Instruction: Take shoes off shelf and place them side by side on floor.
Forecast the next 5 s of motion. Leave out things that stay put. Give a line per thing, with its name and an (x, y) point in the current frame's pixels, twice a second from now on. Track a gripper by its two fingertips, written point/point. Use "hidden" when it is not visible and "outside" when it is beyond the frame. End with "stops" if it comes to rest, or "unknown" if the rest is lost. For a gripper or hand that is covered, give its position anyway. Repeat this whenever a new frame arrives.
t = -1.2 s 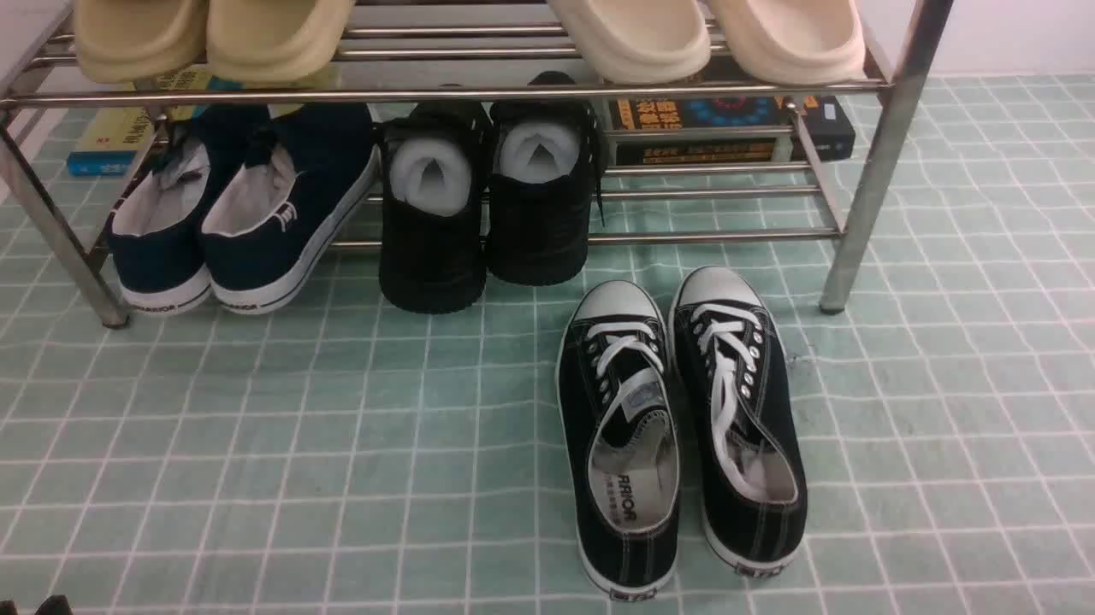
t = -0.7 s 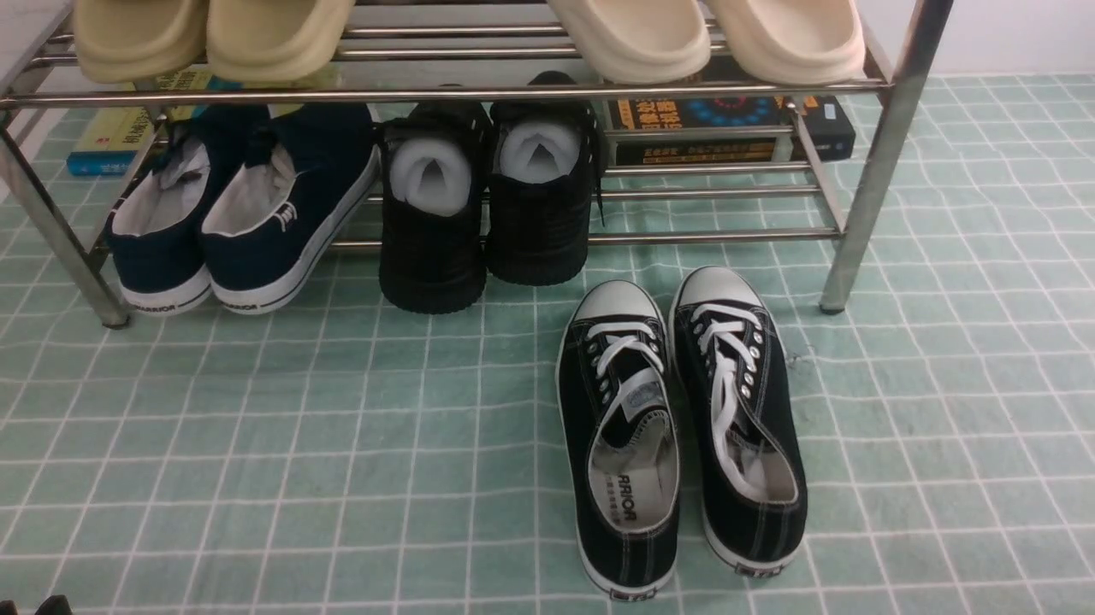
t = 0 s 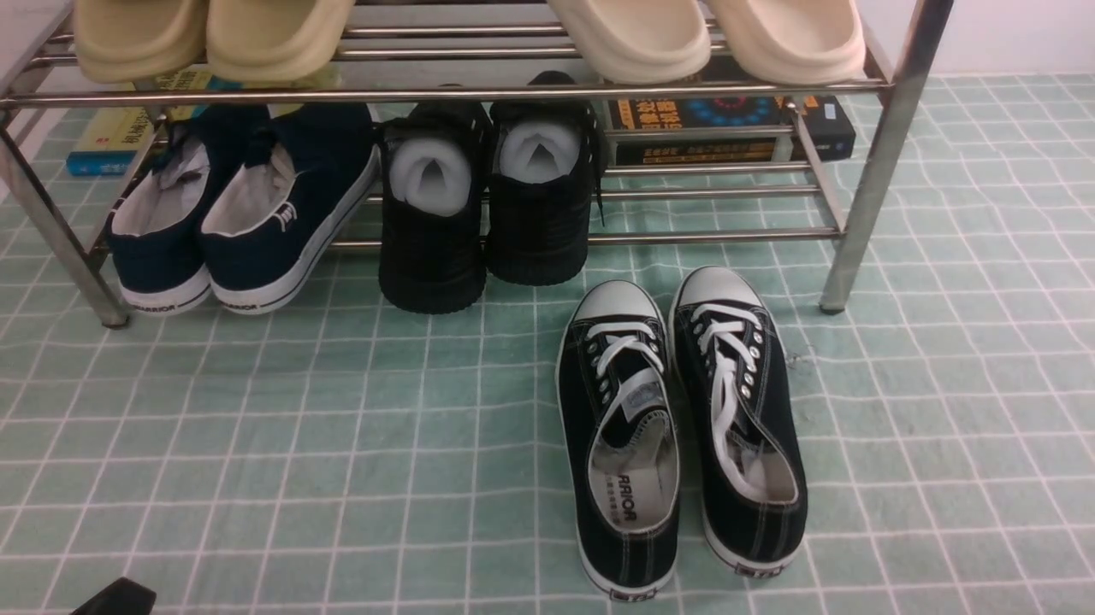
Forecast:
navy slip-on shoe: (181, 210) (181, 210) (181, 210) (181, 210) (180, 213) (177, 219) (175, 224) (89, 386) (135, 430) stops
navy slip-on shoe: (289, 203) (289, 203) (289, 203) (289, 203) (289, 204) (288, 205) (287, 207) (284, 222) (284, 222) (284, 222) (279, 236)
robot's left gripper: outside/(131, 601) (14, 489)/(15, 487) (25, 394)/(27, 393) (66, 267)/(69, 266) (80, 228)/(88, 226) (99, 216)/(151, 208) (130, 257)/(136, 256) outside (50, 476)/(57, 473) outside/(51, 326) (211, 254)/(264, 221)

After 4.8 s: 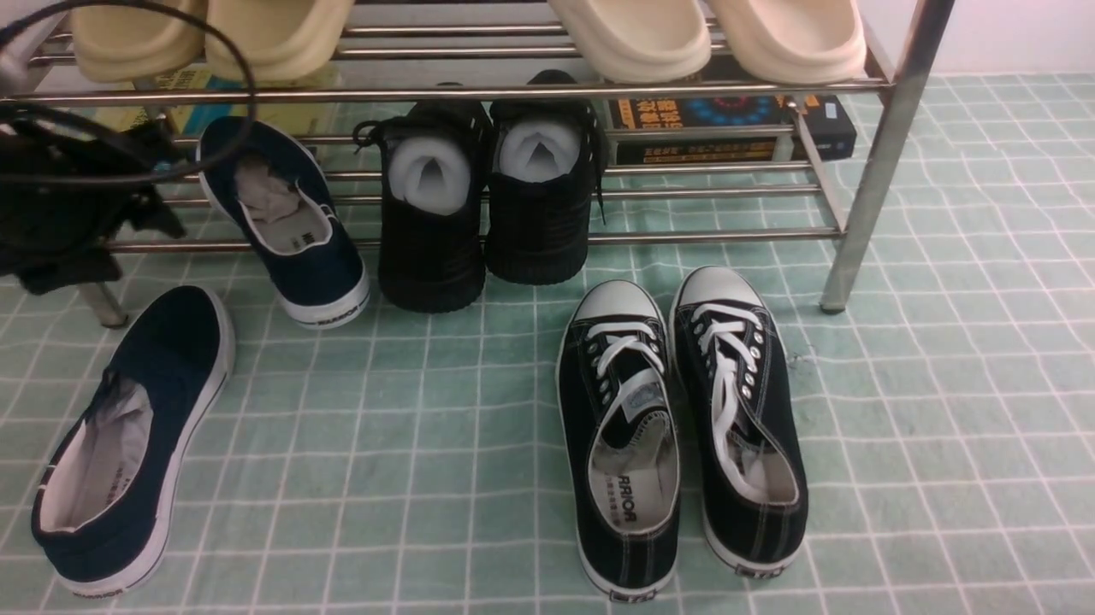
navy slip-on shoe: (284, 222) (272, 258) (259, 293) (254, 348) (264, 419) (276, 449) stops
robot's left gripper: (108, 265)/(166, 227) (249, 271)/(296, 239) (259, 274)/(262, 273) (196, 417)/(200, 416) (217, 438)/(229, 436) (72, 262)/(120, 259) (54, 403)/(54, 403) (59, 539)/(60, 539) (49, 586)/(53, 586) outside outside

